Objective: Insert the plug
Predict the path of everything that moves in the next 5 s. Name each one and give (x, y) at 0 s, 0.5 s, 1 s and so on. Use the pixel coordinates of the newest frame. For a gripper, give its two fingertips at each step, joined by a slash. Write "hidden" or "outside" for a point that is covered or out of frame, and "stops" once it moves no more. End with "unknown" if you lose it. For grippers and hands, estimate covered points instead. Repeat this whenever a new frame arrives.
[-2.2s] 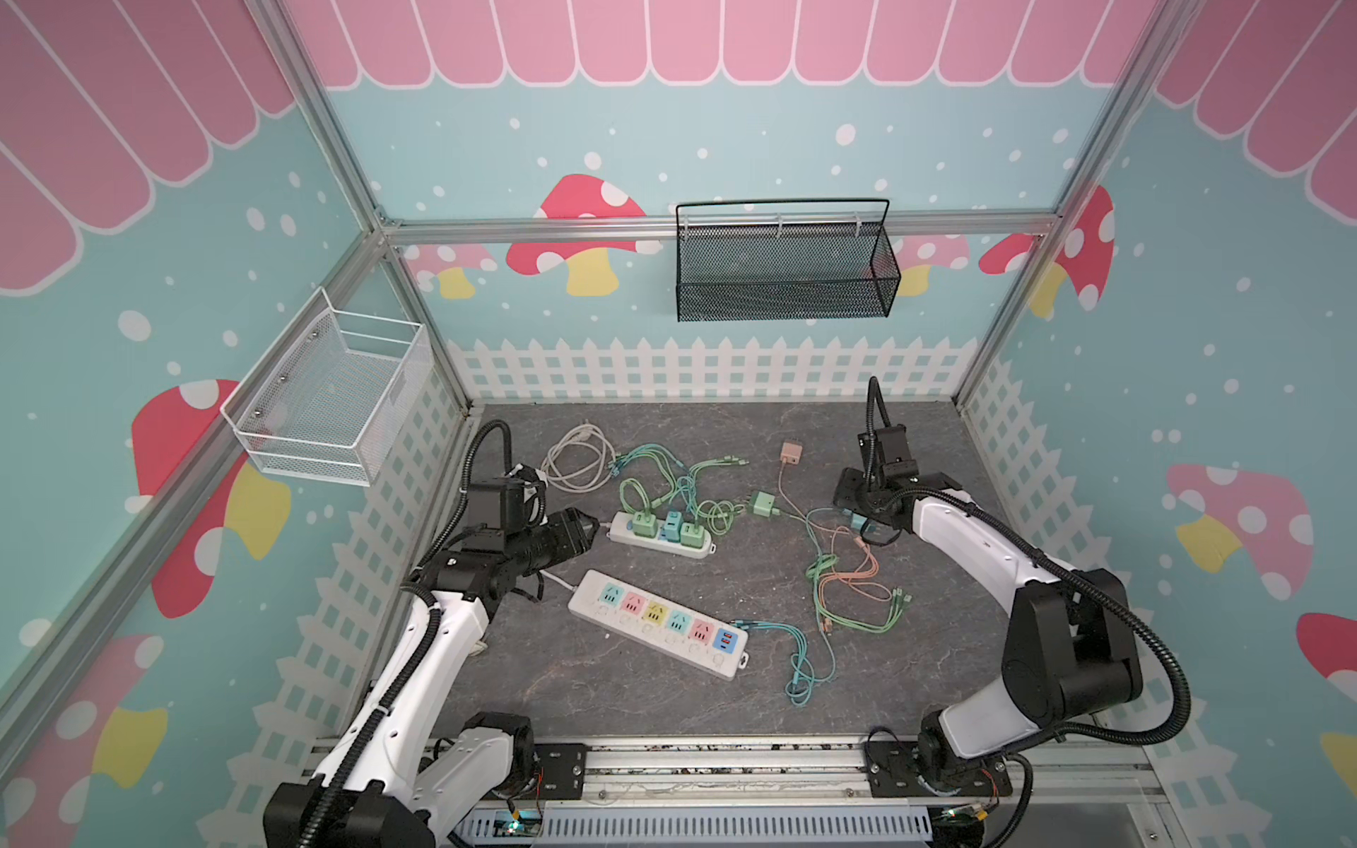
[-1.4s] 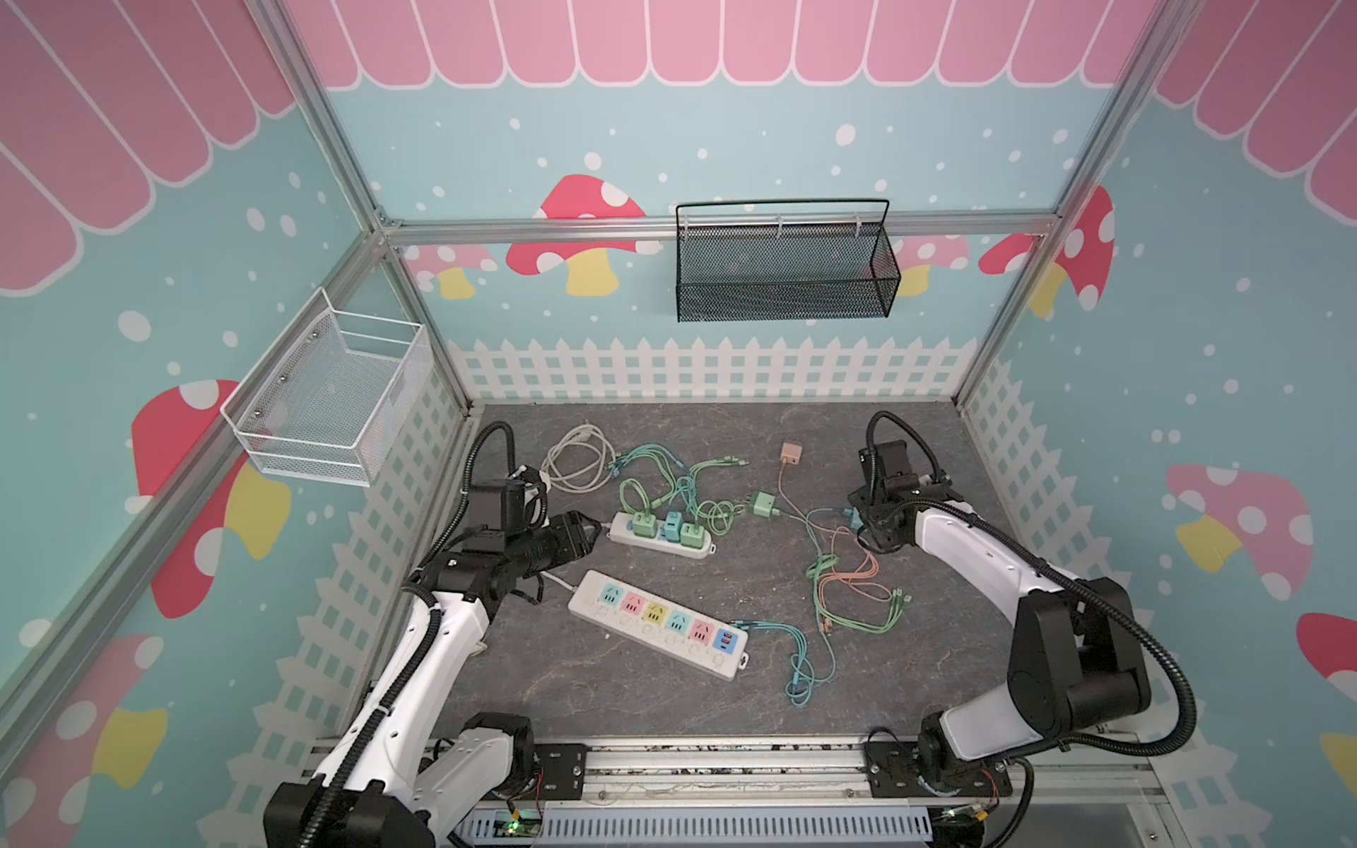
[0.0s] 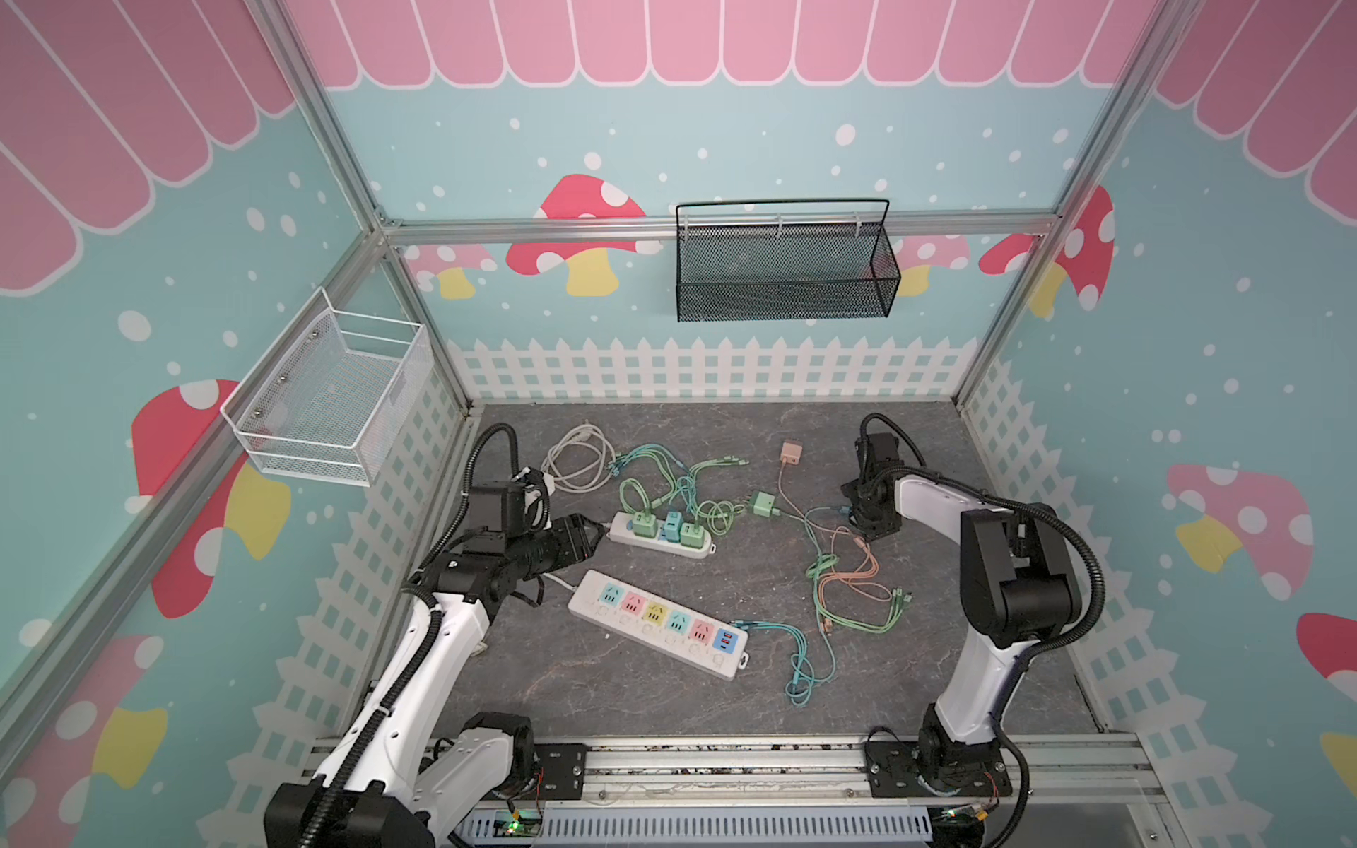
teal plug with cable: (850, 513) (849, 507) (853, 510) (857, 515) hidden (816, 430) (746, 443) (705, 478) (693, 501) stops
robot's left gripper: (573, 540)/(601, 530) (575, 540)/(603, 531) (576, 540)/(604, 531) (576, 540)/(603, 531) (582, 538)/(608, 529) (589, 535)/(614, 525) (614, 515)/(634, 505) (645, 506)/(662, 503) (666, 506)/(682, 505) (675, 508)/(688, 507) (682, 509)/(689, 508)
robot's right gripper: (855, 498)/(869, 530) (852, 495)/(865, 521) (854, 497)/(871, 515) (848, 499)/(866, 508) (831, 459)/(851, 459) (800, 426)/(815, 414) (737, 459)/(744, 436) (693, 501)/(696, 475) (680, 520)/(682, 493) stops

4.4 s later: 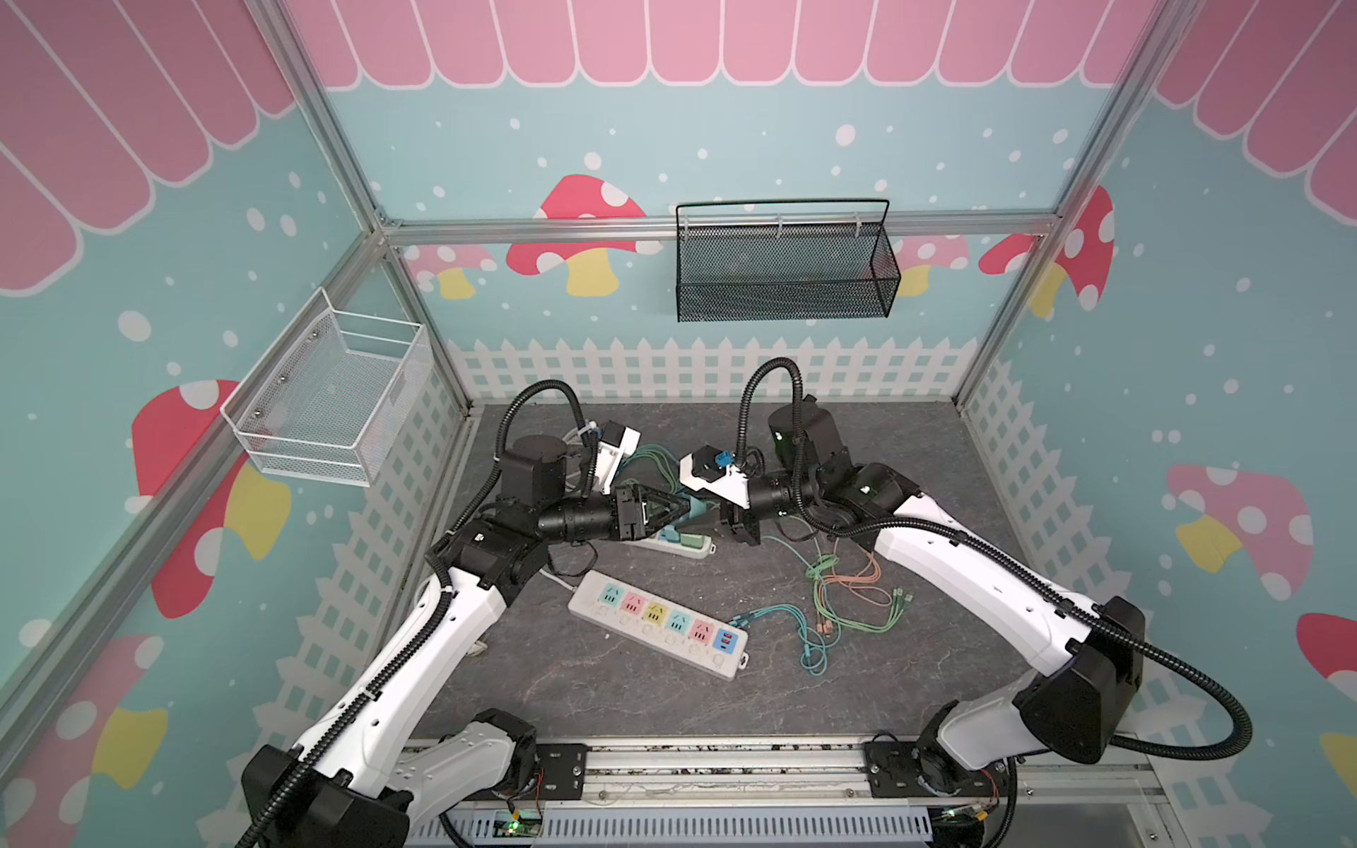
teal plug with cable: (693, 505) (695, 507) (695, 507) (692, 489) (692, 470) (688, 459) (683, 458) (681, 459) (678, 457) (677, 437) (675, 437)
robot's left gripper: (674, 508)/(687, 507) (681, 509)/(689, 508) (682, 508)/(689, 507) (682, 494)/(688, 492) (676, 467)/(681, 467) (672, 456)/(675, 458) (669, 459)/(671, 462) (667, 461)/(669, 464) (664, 463)/(668, 469) (619, 489)/(635, 491) (572, 530)/(595, 518)
robot's right gripper: (676, 527)/(677, 500) (676, 527)/(679, 500) (677, 527)/(683, 495) (699, 511)/(722, 468) (698, 525)/(715, 502) (702, 491)/(707, 478) (693, 468)/(693, 458) (681, 465)/(680, 458) (680, 468)/(678, 463) (681, 437)/(684, 429) (678, 438)/(684, 429)

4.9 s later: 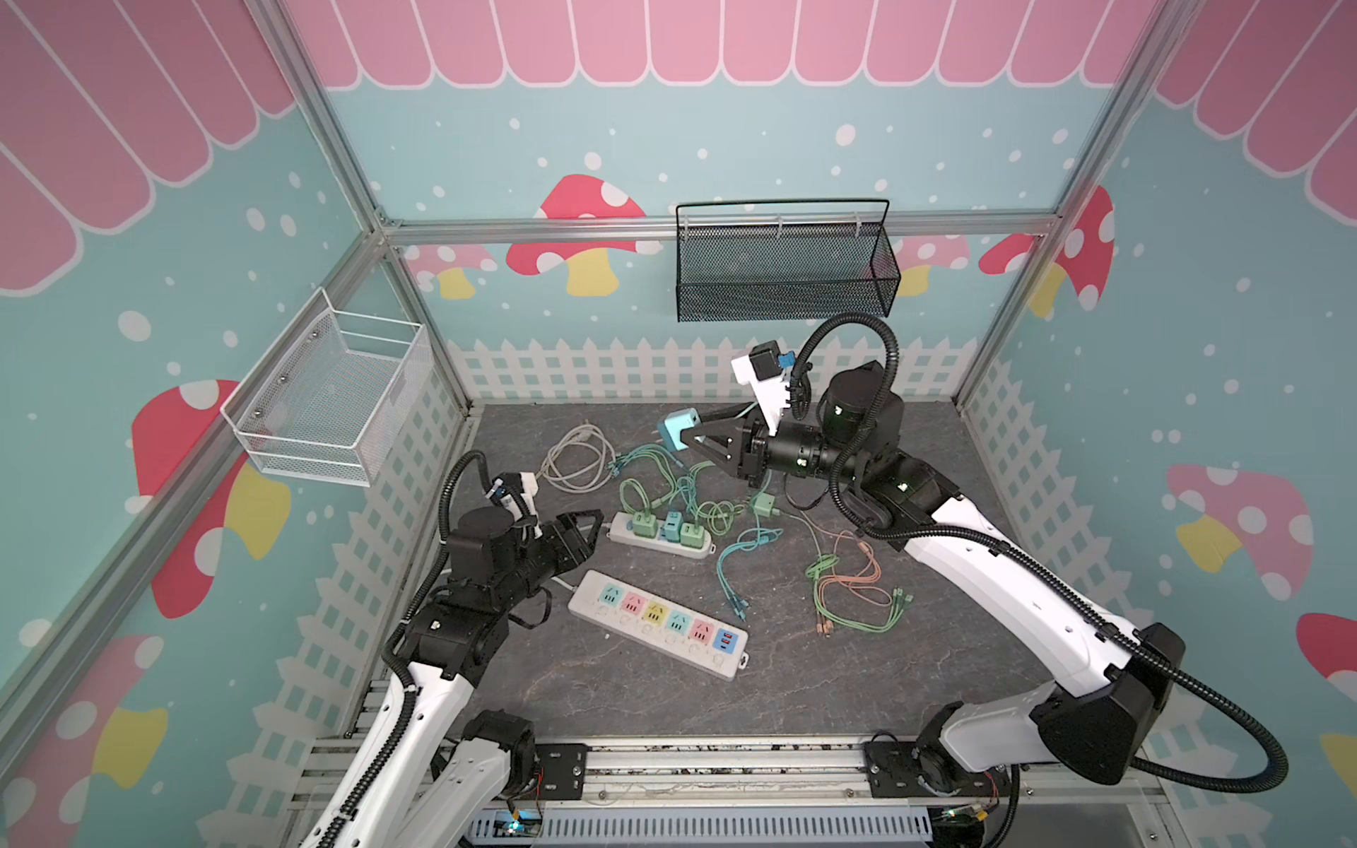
teal plug with cable: (681, 428) (643, 494) (629, 526) (637, 522) (655, 560) (624, 568) (608, 572) (608, 582) stops
robot's left gripper: (576, 525)/(599, 515) (551, 570)/(575, 554) (544, 593)/(567, 575) (545, 592)/(568, 574) (544, 591)/(567, 573) (546, 599)/(567, 581) (550, 601)/(569, 586) (560, 609)/(578, 594) (566, 611)/(581, 598) stops
robot's right gripper: (682, 434)/(689, 425) (635, 514)/(643, 503) (618, 549)/(627, 539) (632, 533)/(643, 521) (661, 566)/(669, 552) (622, 576)/(631, 563) (603, 574)/(612, 562) (608, 587)/(616, 575) stops

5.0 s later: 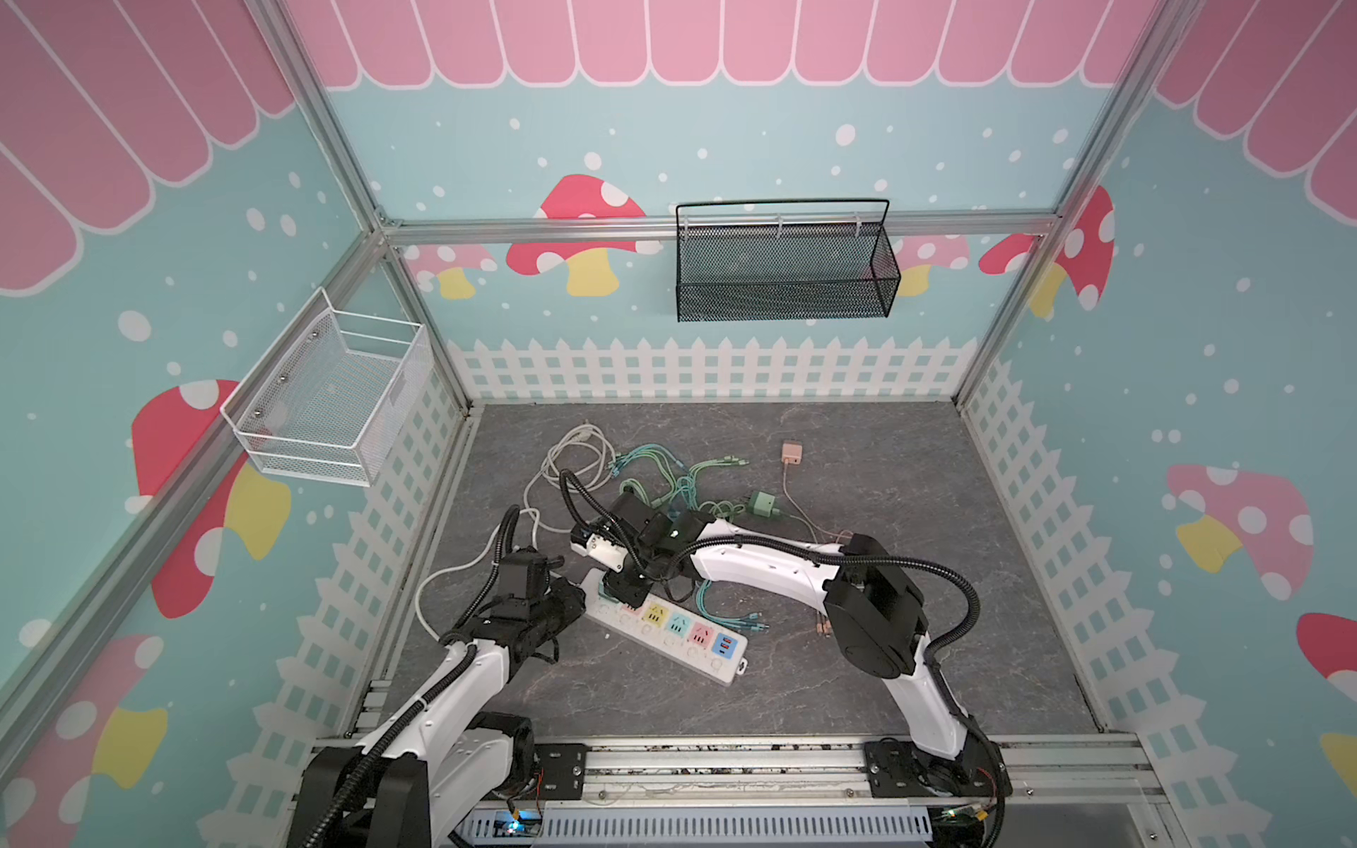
robot's left gripper: (570, 604)/(582, 595) (570, 604)/(582, 594) (570, 603)/(581, 595) (570, 608)/(581, 599) (570, 609)/(580, 600) (570, 609)/(580, 601) (569, 610)/(581, 600) (566, 611)/(581, 598) (553, 574)/(580, 555) (574, 551)/(600, 536) (598, 536)/(618, 526)
robot's right gripper: (609, 590)/(616, 578) (610, 591)/(617, 578) (609, 592)/(616, 579) (609, 595)/(616, 582) (609, 595)/(616, 582) (616, 600)/(626, 584) (627, 617)/(643, 590) (664, 592)/(682, 564) (729, 525)/(754, 499) (759, 520)/(781, 497) (756, 510)/(775, 489)

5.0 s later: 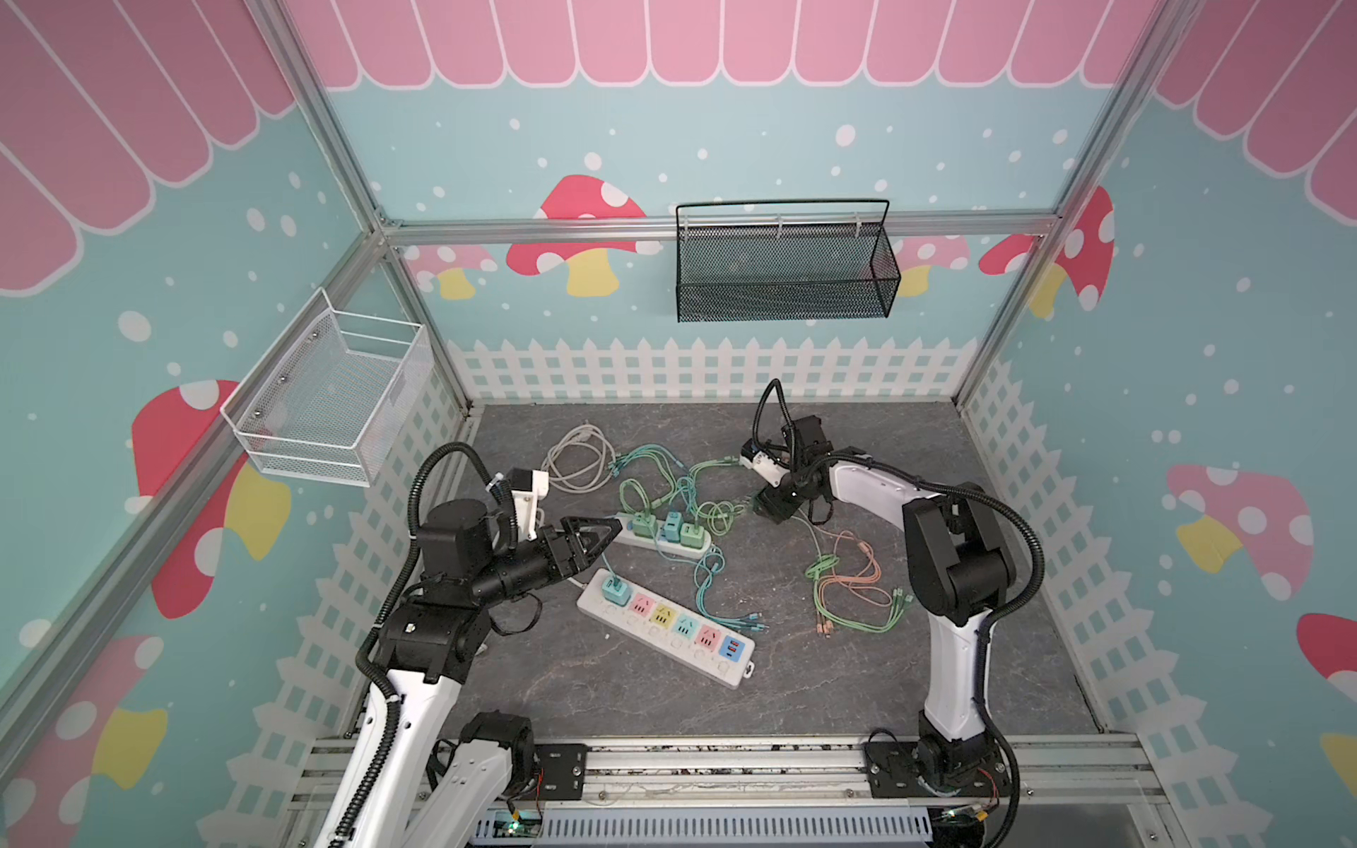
green plug with cable: (763, 505) (763, 505) (760, 481) (747, 453) (716, 468) (697, 491) (678, 513) (677, 515) (675, 513) (672, 502) (670, 496)
robot's left gripper: (598, 536)/(618, 526) (604, 534)/(622, 525) (607, 537)/(624, 527) (616, 528)/(631, 516) (648, 523)/(662, 514) (657, 522)/(671, 516) (666, 518)/(674, 514) (668, 516)/(672, 513) (665, 512)/(670, 512) (663, 500)/(668, 502) (658, 496)/(662, 499)
robot's right gripper: (756, 510)/(775, 489) (756, 510)/(770, 496) (758, 489)/(771, 477) (739, 465)/(751, 448) (712, 485)/(721, 461) (693, 512)/(699, 485) (675, 535)/(679, 507) (670, 534)/(677, 501) (679, 555)/(696, 514) (689, 557)/(711, 519) (684, 544)/(699, 519)

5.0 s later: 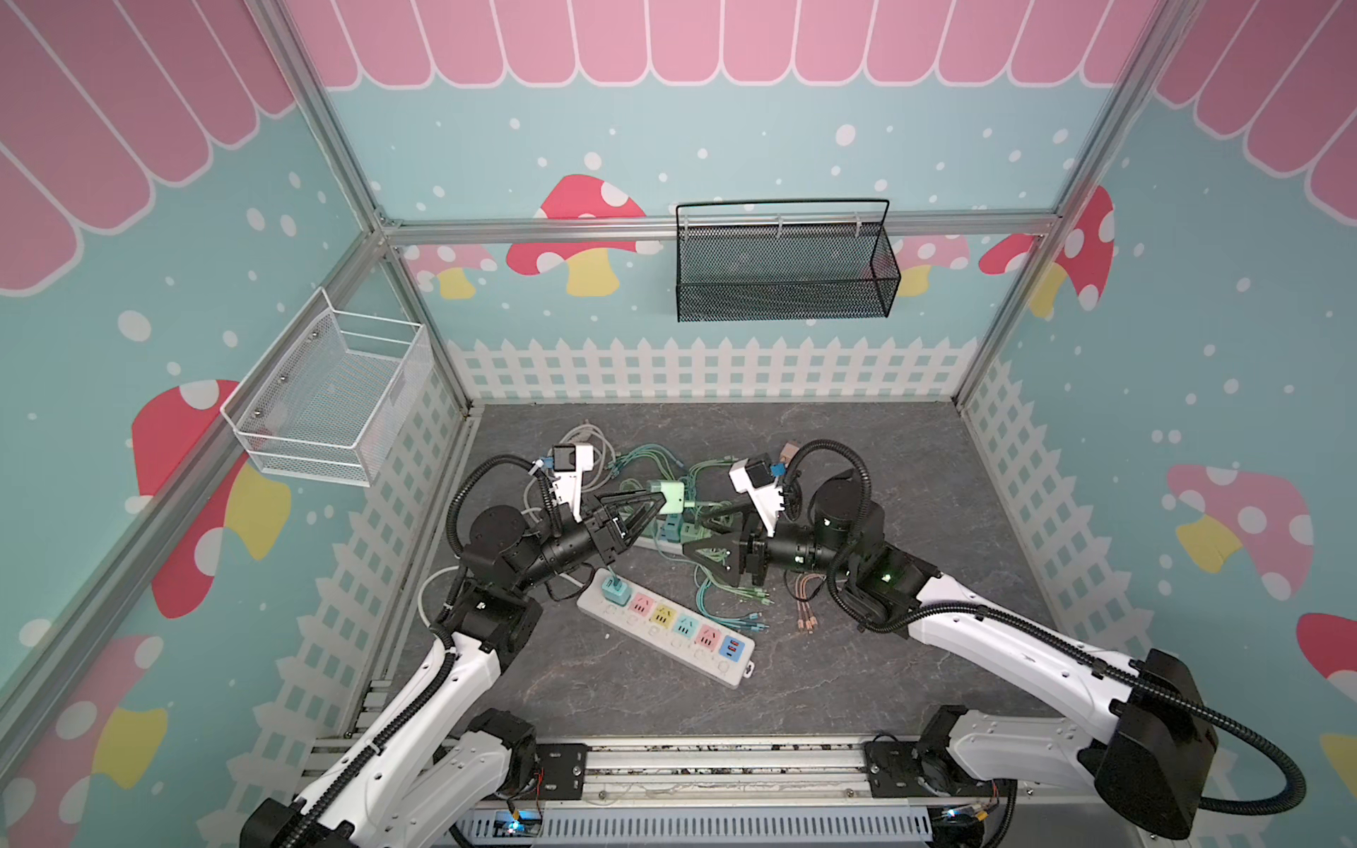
green plug with cable: (670, 496) (666, 500) (662, 502) (662, 502) (655, 509) (671, 512) (695, 526) (682, 564) (671, 567) stops
robot's left gripper: (658, 495)/(662, 498) (656, 500)/(659, 503) (653, 505)/(655, 510) (653, 508)/(655, 512) (643, 514)/(650, 522) (608, 528)/(629, 530) (572, 565)/(598, 554) (566, 608)/(592, 592) stops
robot's right gripper: (684, 546)/(699, 521) (675, 533)/(681, 512) (666, 517)/(668, 505) (663, 514)/(663, 505) (660, 516)/(661, 509) (673, 516)/(679, 509) (697, 535)/(705, 525) (681, 572)/(688, 562) (669, 584)/(676, 573) (667, 596)/(673, 586) (669, 600)/(675, 590)

